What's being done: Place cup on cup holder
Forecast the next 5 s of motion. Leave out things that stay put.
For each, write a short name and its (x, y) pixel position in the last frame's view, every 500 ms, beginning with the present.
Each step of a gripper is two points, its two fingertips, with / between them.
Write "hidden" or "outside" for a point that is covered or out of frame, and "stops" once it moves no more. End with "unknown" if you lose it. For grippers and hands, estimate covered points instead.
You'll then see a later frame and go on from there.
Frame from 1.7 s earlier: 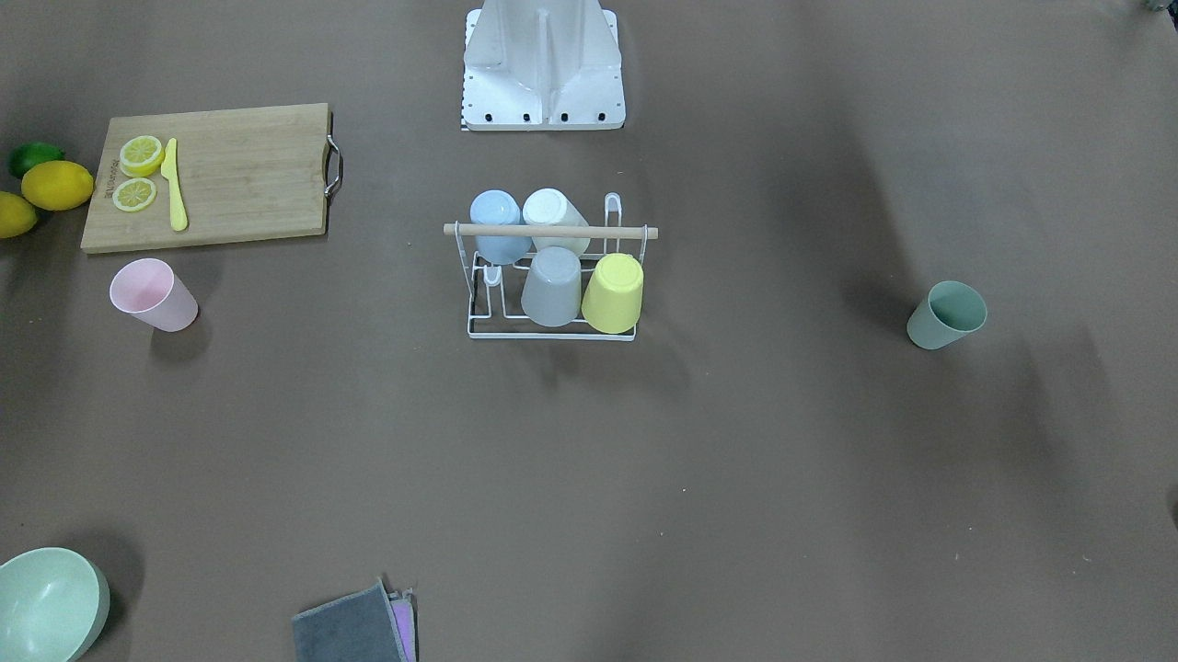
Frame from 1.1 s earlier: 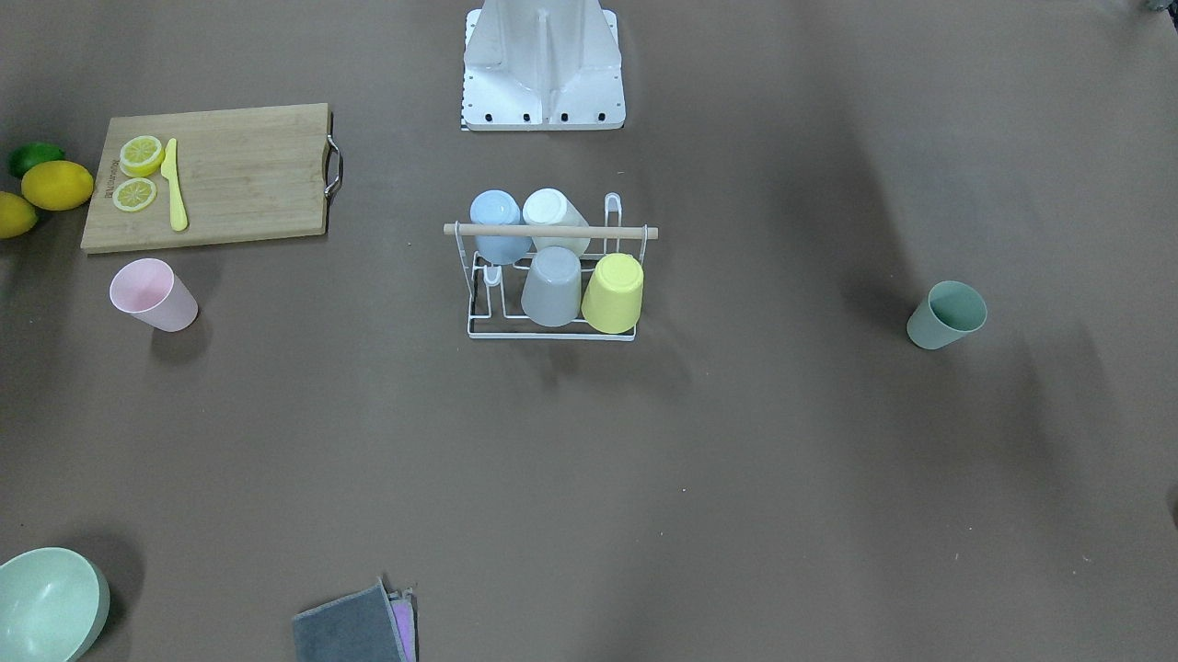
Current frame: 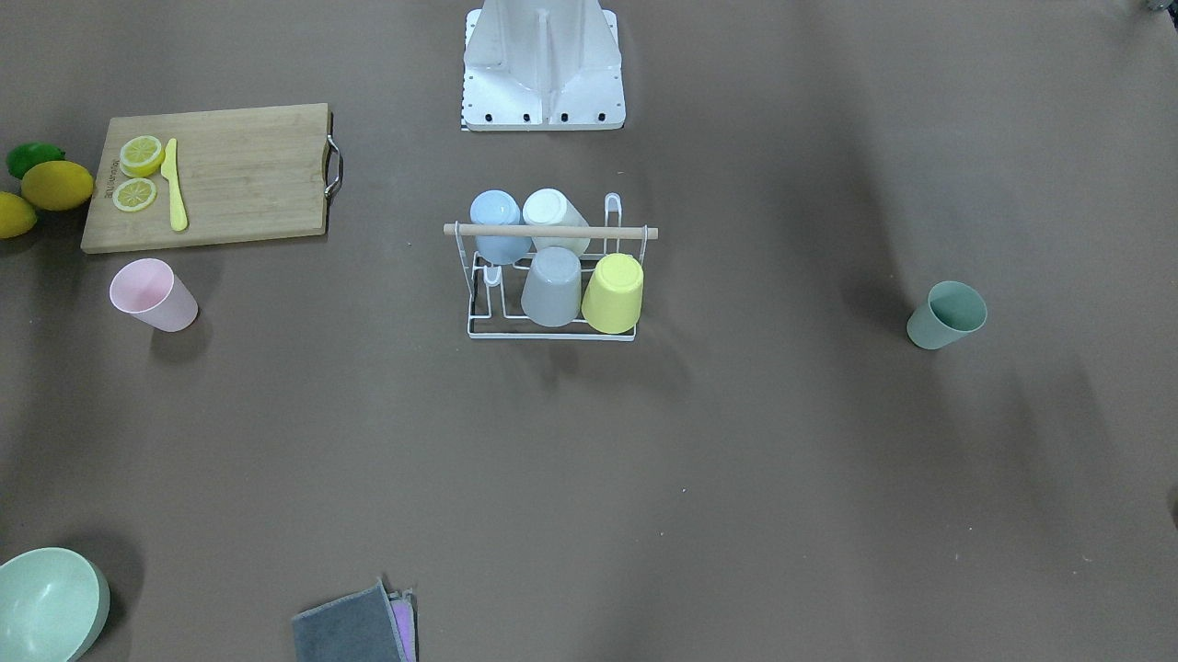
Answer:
robot's left gripper: outside outside outside/(1155, 305) outside/(1151, 360) (1176, 400)/(1104, 412) (1088, 426)/(1011, 441) (1047, 410)/(968, 424) (1045, 397)/(963, 404) (1044, 368)/(960, 360) (1023, 370)/(944, 356) (982, 359)/(910, 341)
robot's right gripper: outside outside (85, 407)/(3, 409) (155, 396)/(79, 400) (159, 374)/(88, 376) (177, 354)/(108, 355) (196, 339)/(130, 341) (194, 332)/(129, 337) (192, 326)/(127, 331) (189, 318)/(125, 322) (200, 319)/(137, 324)

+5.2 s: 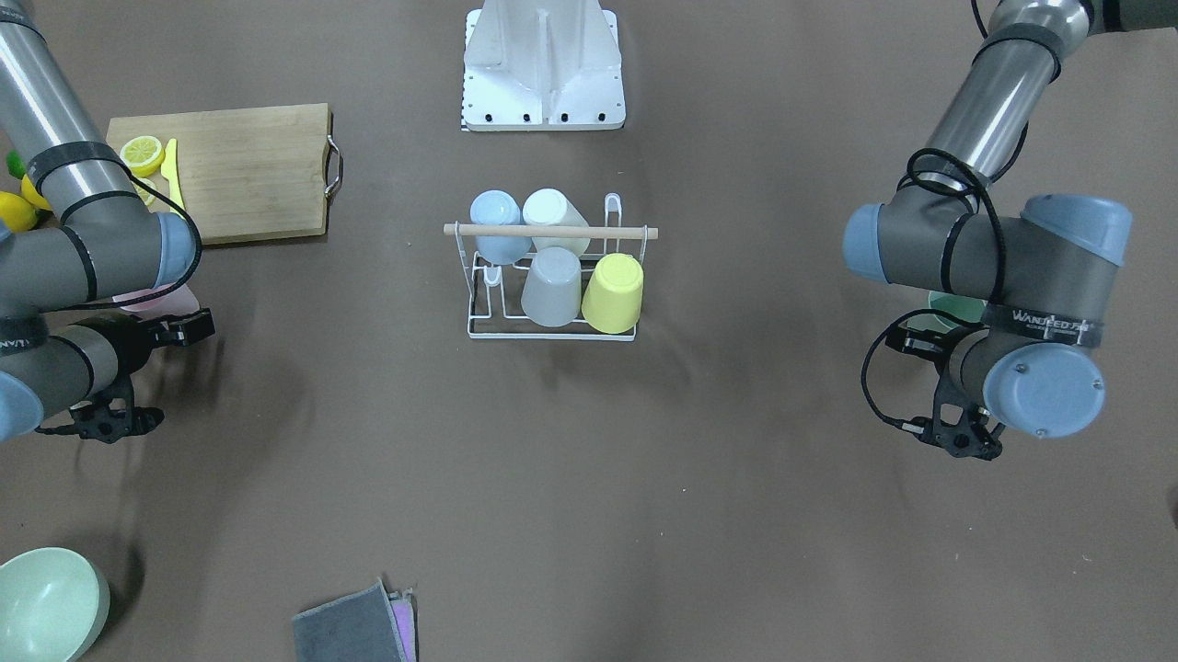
pink cup: (155, 296) (155, 296) (155, 296) (155, 296) (151, 298) (134, 308) (102, 327) (78, 335) (54, 344) (66, 339) (79, 335)
robot's left gripper: (977, 354)/(907, 336) (982, 349)/(913, 330) (980, 345)/(913, 326) (981, 347)/(915, 327) (973, 344)/(908, 324) (969, 341)/(905, 321) (969, 336)/(906, 317) (971, 329)/(908, 311) (963, 323)/(916, 310) (985, 324)/(935, 313) (1020, 339)/(965, 330)
robot's right gripper: (207, 316)/(144, 322) (204, 309)/(142, 316) (200, 303)/(148, 309) (197, 301)/(151, 306) (194, 304)/(147, 309) (179, 317)/(132, 322) (146, 339)/(98, 348) (103, 358)/(54, 371) (92, 354)/(46, 373) (95, 343)/(57, 369) (102, 333)/(67, 363)

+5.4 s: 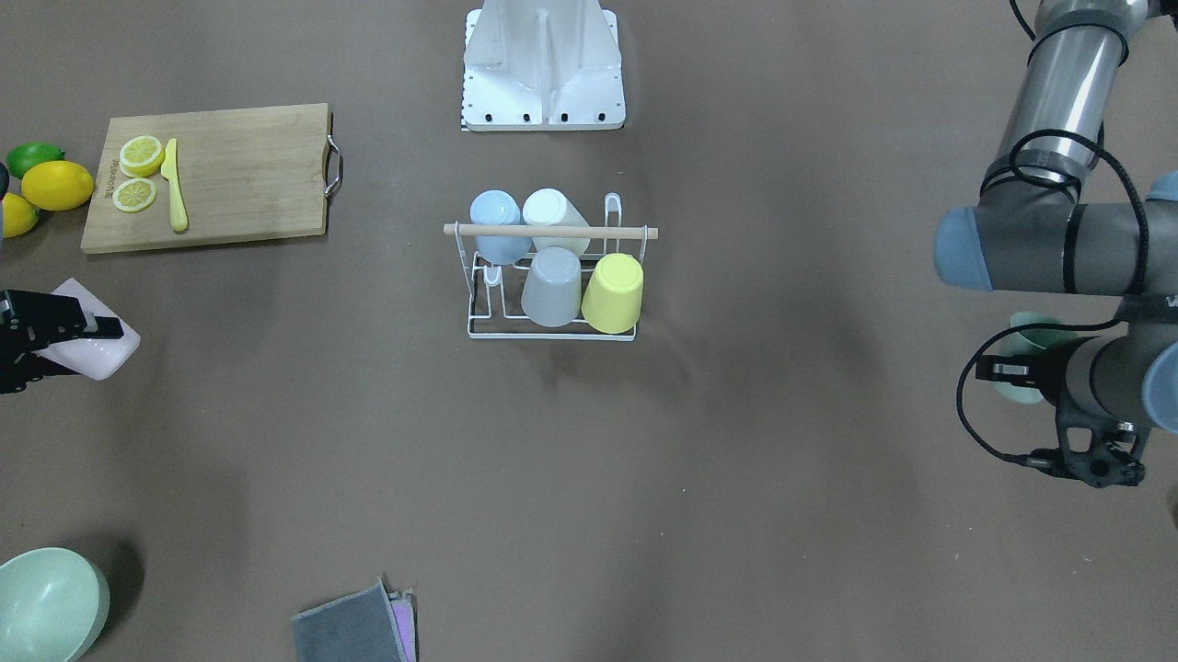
pink cup: (88, 331) (110, 322) (131, 314) (153, 302) (176, 282) (198, 268) (221, 266) (244, 263) (257, 260) (267, 255) (271, 254)
green cup: (1033, 357) (1055, 405) (1078, 454) (1090, 482) (1070, 446) (1021, 407) (906, 359) (790, 312) (734, 261) (692, 209) (666, 184)
robot's left gripper: (1048, 373)/(989, 367) (1066, 425)/(1004, 420) (1091, 469)/(1026, 466) (1116, 509)/(1046, 504) (1112, 490)/(1037, 476) (1052, 458)/(976, 434) (918, 431)/(844, 398) (807, 367)/(738, 329) (738, 292)/(678, 254) (701, 247)/(647, 211) (681, 215)/(629, 180)
robot's right gripper: (118, 331)/(87, 364) (147, 320)/(125, 358) (167, 306)/(155, 350) (178, 285)/(174, 336) (200, 259)/(206, 314) (209, 240)/(225, 297) (221, 248)/(238, 306) (256, 235)/(277, 293) (268, 223)/(292, 282) (279, 219)/(303, 278) (280, 218)/(305, 276)

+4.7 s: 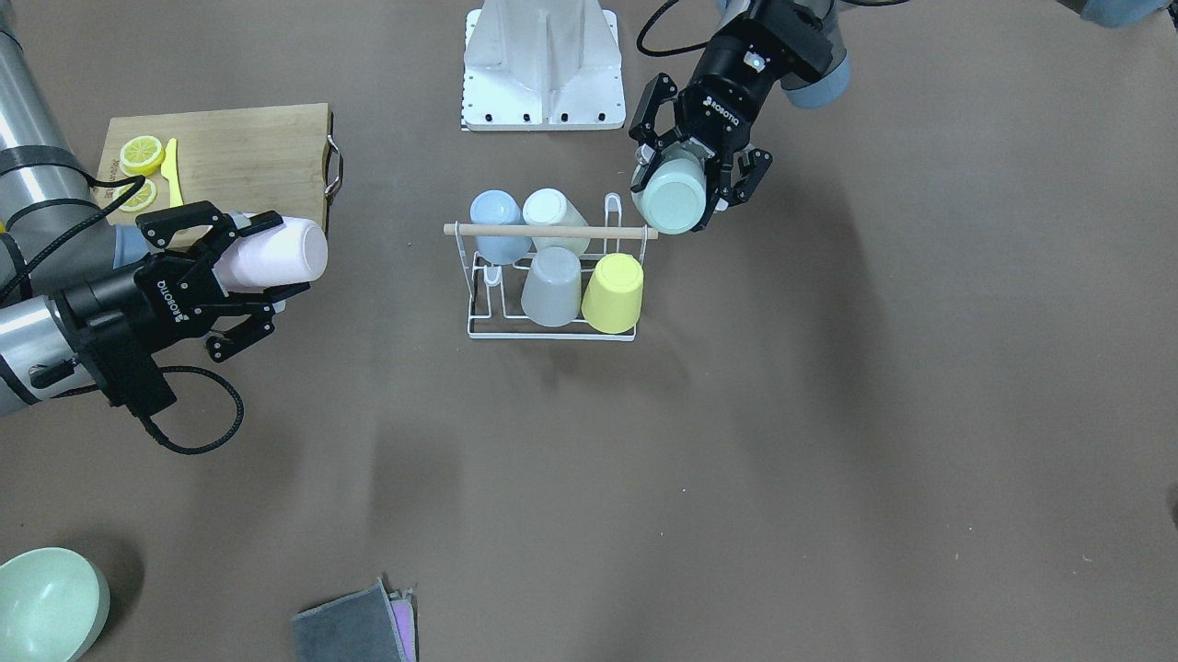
green cup: (675, 189) (659, 181) (643, 172) (633, 173) (628, 185) (626, 188) (627, 185) (626, 189) (624, 197) (621, 205) (620, 213)
robot's left gripper: (694, 234)/(640, 199) (674, 206)/(623, 172) (663, 200)/(614, 169) (648, 213)/(599, 184) (645, 226)/(596, 199) (644, 222)/(595, 196) (647, 218)/(599, 193) (652, 224)/(604, 202) (653, 230)/(604, 210) (647, 235)/(598, 216) (648, 237)/(591, 215)

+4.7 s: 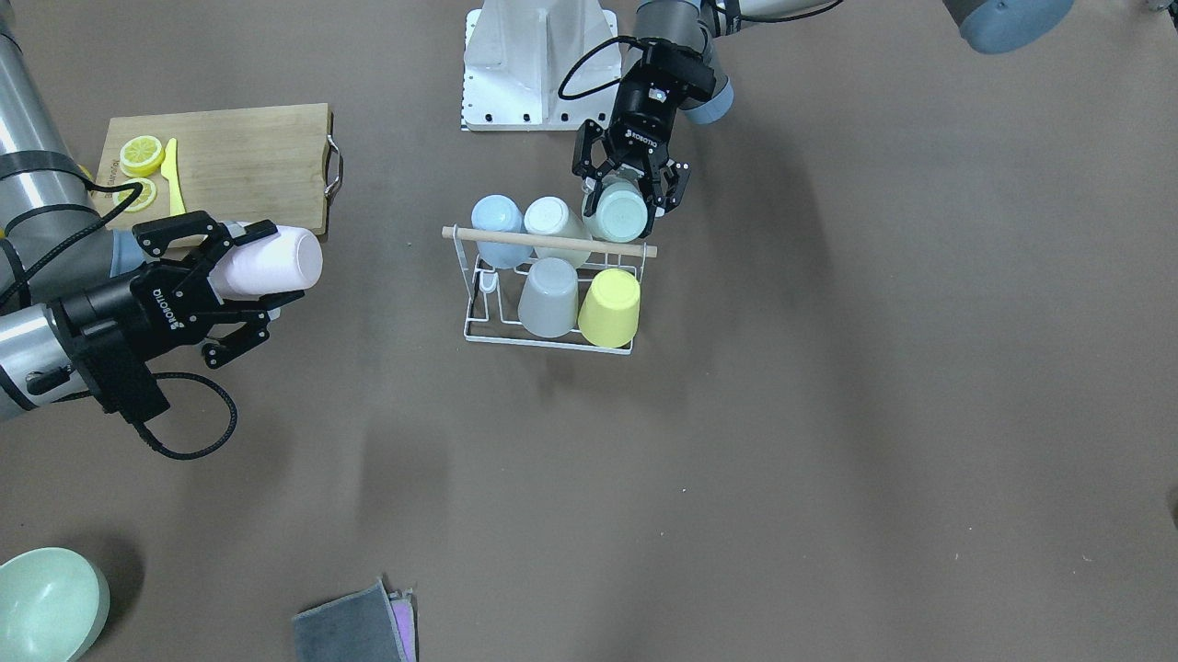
pink cup: (267, 263) (271, 261) (275, 260) (297, 255) (324, 250) (351, 244) (397, 238) (439, 232) (454, 230) (468, 229) (485, 226)
robot's left gripper: (641, 238)/(592, 219) (656, 236)/(590, 210) (662, 231)/(594, 204) (679, 262)/(605, 229) (732, 320)/(651, 285) (825, 380)/(743, 352) (905, 429)/(821, 408) (986, 453)/(901, 444) (1054, 445)/(971, 442) (1124, 420)/(1043, 419) (1172, 386)/(1092, 384)
robot's right gripper: (275, 228)/(300, 285) (276, 228)/(301, 285) (280, 226)/(305, 284) (302, 216)/(329, 275) (319, 201)/(352, 261) (346, 207)/(383, 264) (391, 206)/(429, 260) (430, 194)/(469, 245) (460, 190)/(499, 239) (462, 190)/(502, 240) (473, 193)/(511, 241)

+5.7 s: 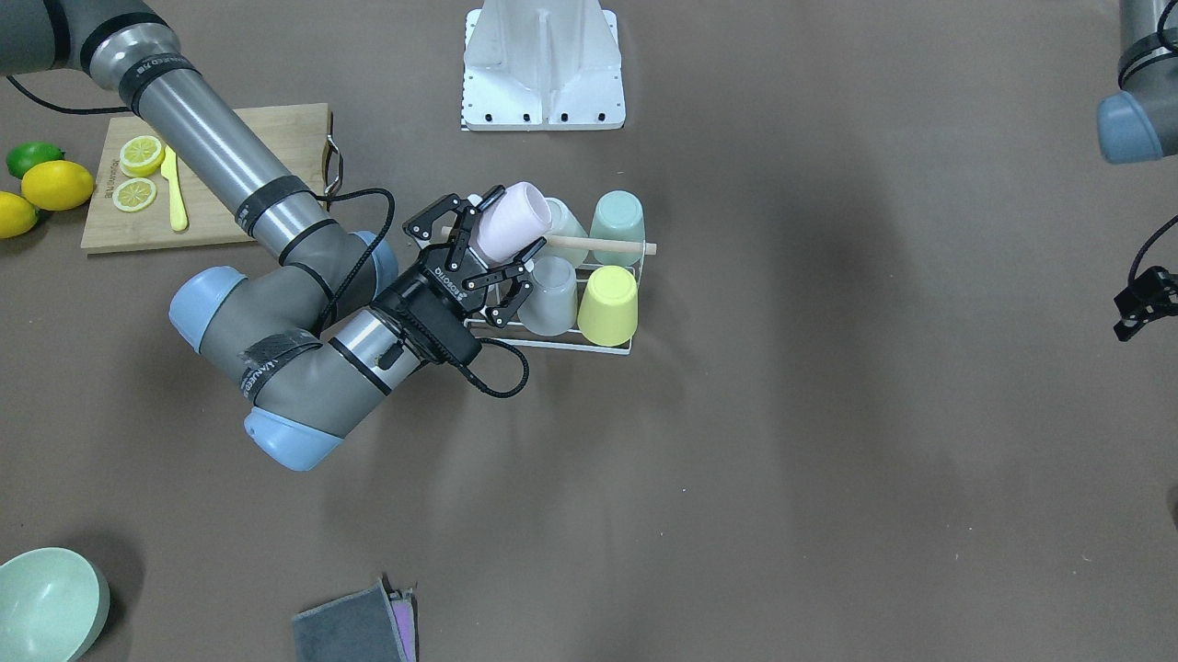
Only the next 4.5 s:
pink cup: (512, 222) (513, 228) (515, 234) (505, 254) (493, 276) (484, 293) stops
robot's left gripper: outside/(1122, 336) outside/(1145, 312) outside/(1165, 280) outside/(1164, 273) outside/(1151, 264) stops
robot's right gripper: (502, 187)/(539, 233) (503, 194)/(540, 240) (506, 201)/(542, 247) (506, 202)/(541, 248) (503, 203)/(543, 254) (500, 204)/(544, 262) (467, 223)/(511, 284) (368, 251)/(411, 319) (256, 266)/(298, 342) (182, 237)/(220, 313)

